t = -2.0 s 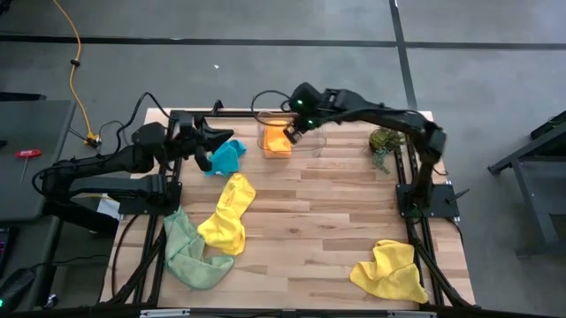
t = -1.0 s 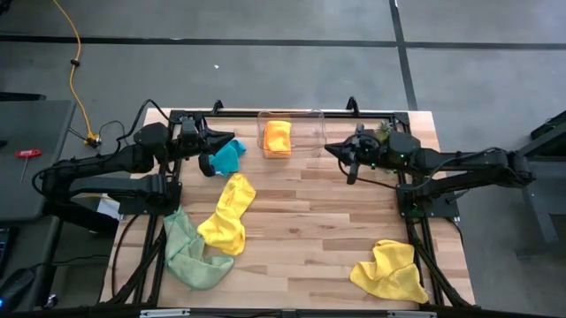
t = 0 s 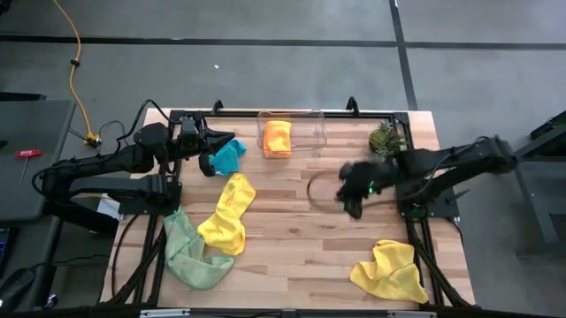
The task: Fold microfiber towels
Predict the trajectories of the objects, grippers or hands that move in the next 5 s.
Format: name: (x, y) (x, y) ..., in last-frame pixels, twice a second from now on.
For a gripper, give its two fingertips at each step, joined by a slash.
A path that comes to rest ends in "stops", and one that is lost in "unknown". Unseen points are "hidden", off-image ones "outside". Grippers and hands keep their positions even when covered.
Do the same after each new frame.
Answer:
pale yellow microfiber towel: (390, 273) (390, 273) (390, 273) (390, 273) (390, 273) (390, 273) (377, 262) (310, 219) (289, 200) (282, 189) (282, 189)
robot's left gripper: (235, 135)/(235, 135) (235, 136)/(235, 136) (235, 136)/(235, 136) (235, 136)/(235, 136) (235, 135)/(235, 135) (235, 134)/(235, 134) (235, 134)/(235, 134) (235, 134)/(235, 134) (252, 168)/(252, 168) (252, 187)/(256, 195) (252, 197)/(257, 206)
robot's right gripper: (337, 203)/(338, 198) (356, 260)/(363, 252) (350, 283)/(359, 278) (348, 284)/(356, 280) (347, 278)/(354, 275) (347, 277)/(354, 275) (343, 249)/(343, 249) (290, 186)/(290, 186) (286, 161)/(286, 161) stops

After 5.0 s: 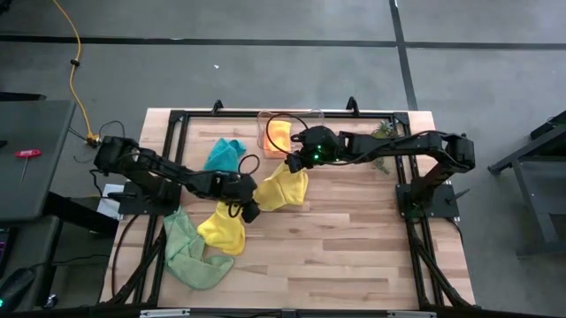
pale yellow microfiber towel: (282, 189) (282, 189) (282, 189) (282, 189) (282, 189) (282, 189) (282, 189) (280, 189) (284, 180) (281, 164) (275, 152)
robot's left gripper: (252, 197)/(257, 206) (252, 202)/(257, 209) (242, 199)/(245, 207) (228, 186)/(229, 194) (248, 184)/(251, 191) (250, 203)/(254, 209) (253, 203)/(257, 207) (249, 200)/(249, 200) (243, 176)/(243, 176) (241, 142)/(241, 142) (249, 139)/(249, 139)
robot's right gripper: (286, 162)/(286, 162) (286, 162)/(286, 162) (286, 162)/(286, 162) (286, 162)/(286, 162) (286, 162)/(286, 162) (286, 162)/(286, 162) (286, 162)/(286, 162) (292, 169)/(292, 169) (327, 170)/(327, 170) (328, 161)/(328, 161) (332, 148)/(332, 148)

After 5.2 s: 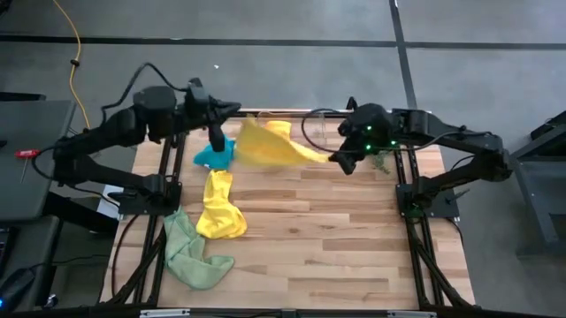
pale yellow microfiber towel: (272, 148) (361, 163) (303, 161) (297, 185) (298, 205) (296, 210) (295, 204) (295, 202) (295, 199) (293, 193) (291, 192)
robot's left gripper: (243, 108)/(243, 108) (254, 143)/(254, 143) (266, 166)/(267, 170) (269, 196)/(270, 203) (261, 204)/(261, 211) (259, 197)/(259, 204) (283, 212)/(283, 218) (293, 215)/(294, 225) (294, 209)/(295, 221) (293, 201)/(294, 208) (287, 199)/(287, 199)
robot's right gripper: (330, 160)/(330, 160) (330, 139)/(330, 139) (329, 143)/(329, 143) (316, 191)/(316, 191) (301, 187)/(301, 187) (284, 175)/(284, 175) (285, 164)/(285, 164) (286, 161)/(286, 161) stops

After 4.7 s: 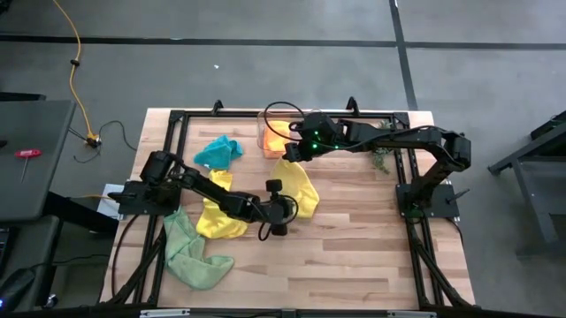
pale yellow microfiber towel: (293, 191) (290, 192) (287, 193) (284, 163) (291, 158) (295, 155) (295, 167) (289, 190) (291, 200) stops
robot's left gripper: (293, 202)/(293, 204) (281, 196)/(281, 196) (268, 186)/(268, 186) (255, 149)/(255, 149) (258, 154)/(258, 154) (259, 141)/(259, 141) (259, 158)/(259, 158) (253, 190)/(253, 190) (258, 214)/(258, 214) (261, 207)/(261, 207) (256, 197)/(256, 197)
robot's right gripper: (283, 158)/(283, 158) (293, 156)/(293, 156) (316, 165)/(316, 165) (331, 138)/(331, 138) (340, 155)/(340, 155) (348, 143)/(348, 143) (340, 163)/(340, 163) (338, 211)/(338, 211) (342, 228)/(342, 228) (345, 218)/(345, 218) (326, 191)/(326, 191)

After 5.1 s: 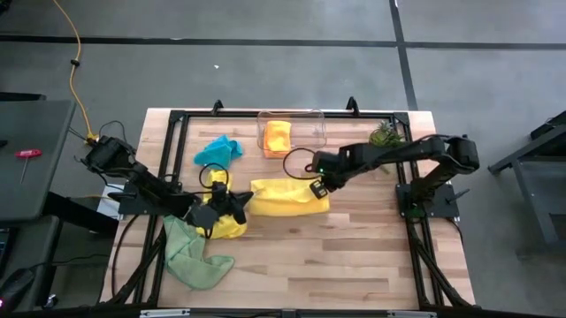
robot's left gripper: (253, 194)/(253, 194) (250, 190)/(250, 190) (251, 186)/(251, 186) (252, 184)/(253, 185) (255, 176)/(259, 181) (262, 196)/(263, 197) (294, 211)/(294, 211) (287, 212)/(287, 212) (286, 213)/(286, 213) (285, 186)/(285, 186) (271, 187)/(271, 187)
robot's right gripper: (326, 188)/(326, 188) (331, 191)/(331, 191) (328, 190)/(328, 190) (326, 188)/(334, 185) (333, 188)/(340, 182) (331, 198)/(332, 197) (328, 204)/(328, 204) (321, 198)/(321, 198) (321, 177)/(321, 177) (320, 174)/(320, 174) (316, 196)/(316, 196)

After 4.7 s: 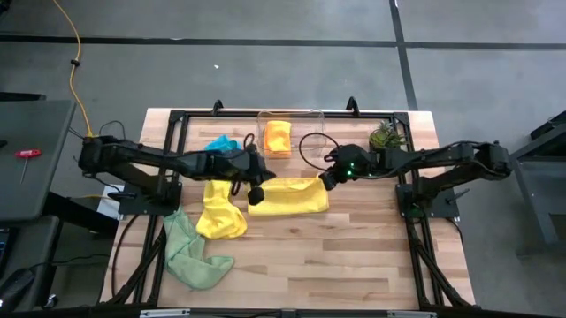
robot's left gripper: (275, 178)/(275, 178) (270, 187)/(270, 187) (258, 184)/(258, 184) (254, 169)/(254, 169) (264, 190)/(264, 190) (260, 179)/(260, 179) (255, 168)/(255, 168) (261, 182)/(261, 182) (255, 175)/(255, 175) (261, 171)/(261, 171) (271, 192)/(271, 192)
robot's right gripper: (318, 178)/(318, 178) (314, 202)/(314, 202) (313, 204)/(313, 204) (316, 204)/(316, 204) (317, 204)/(317, 204) (317, 204)/(317, 204) (318, 205)/(318, 205) (318, 205)/(318, 205) (318, 205)/(318, 205) (318, 205)/(318, 205) (323, 196)/(323, 196)

